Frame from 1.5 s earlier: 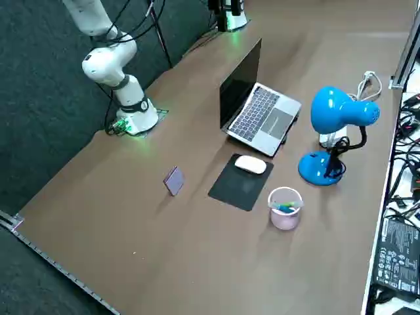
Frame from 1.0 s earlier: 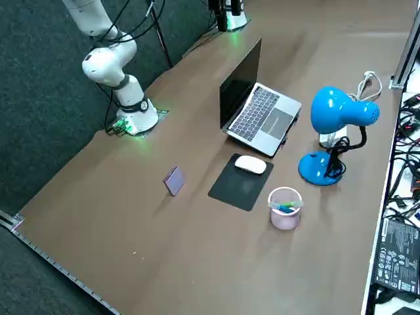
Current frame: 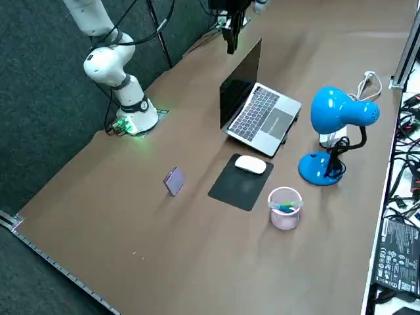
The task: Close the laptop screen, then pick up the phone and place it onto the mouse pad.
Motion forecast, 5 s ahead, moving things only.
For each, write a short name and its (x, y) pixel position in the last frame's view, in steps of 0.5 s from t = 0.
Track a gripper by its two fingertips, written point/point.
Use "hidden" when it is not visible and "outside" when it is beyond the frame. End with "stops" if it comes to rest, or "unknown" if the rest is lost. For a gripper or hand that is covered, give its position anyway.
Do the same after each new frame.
silver laptop: (255, 104) (256, 105) (257, 106) (258, 107) (260, 111) (262, 114) (263, 116) stops
black robot gripper: (230, 53)/(234, 49) (235, 59)/(238, 55) (239, 64)/(241, 61) (243, 71)/(246, 68) (249, 84)/(251, 80) (254, 96)/(257, 93) (258, 107)/(261, 103) (254, 104)/(259, 99) (249, 102)/(256, 95) (230, 106)/(244, 96) (203, 120)/(222, 106)

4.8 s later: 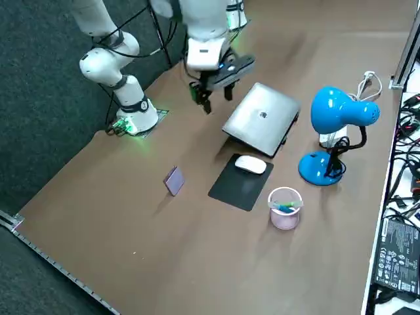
purple folded phone: (174, 181) (174, 181) (174, 181) (174, 181) (174, 181) (174, 181) (175, 180) (180, 176) (184, 171) (197, 169) (224, 170)
black robot gripper: (208, 113)/(229, 99) (194, 133)/(208, 120) (180, 153)/(188, 141) (165, 173)/(167, 162) (169, 175)/(171, 166) (173, 177)/(174, 170) (177, 178)/(178, 172) (181, 173)/(182, 167) (186, 169)/(187, 163) (198, 166)/(199, 160) (226, 167)/(227, 162)

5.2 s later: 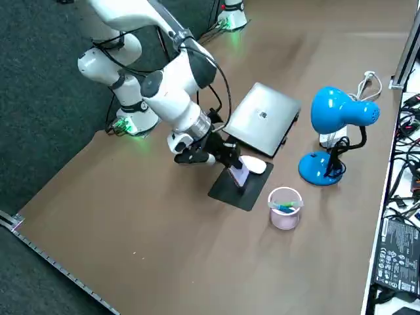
purple folded phone: (238, 171) (240, 177) (241, 182) (244, 181) (246, 181) (247, 182) (245, 182) (243, 183) (240, 184) stops
black robot gripper: (240, 168)/(241, 163) (241, 173)/(242, 168) (242, 179)/(243, 173) (245, 178)/(246, 172) (248, 178)/(249, 172) (249, 178)/(249, 172) (243, 182)/(251, 175) (235, 184)/(253, 176) (222, 172)/(253, 168) (211, 152)/(241, 143) (201, 131)/(228, 117)

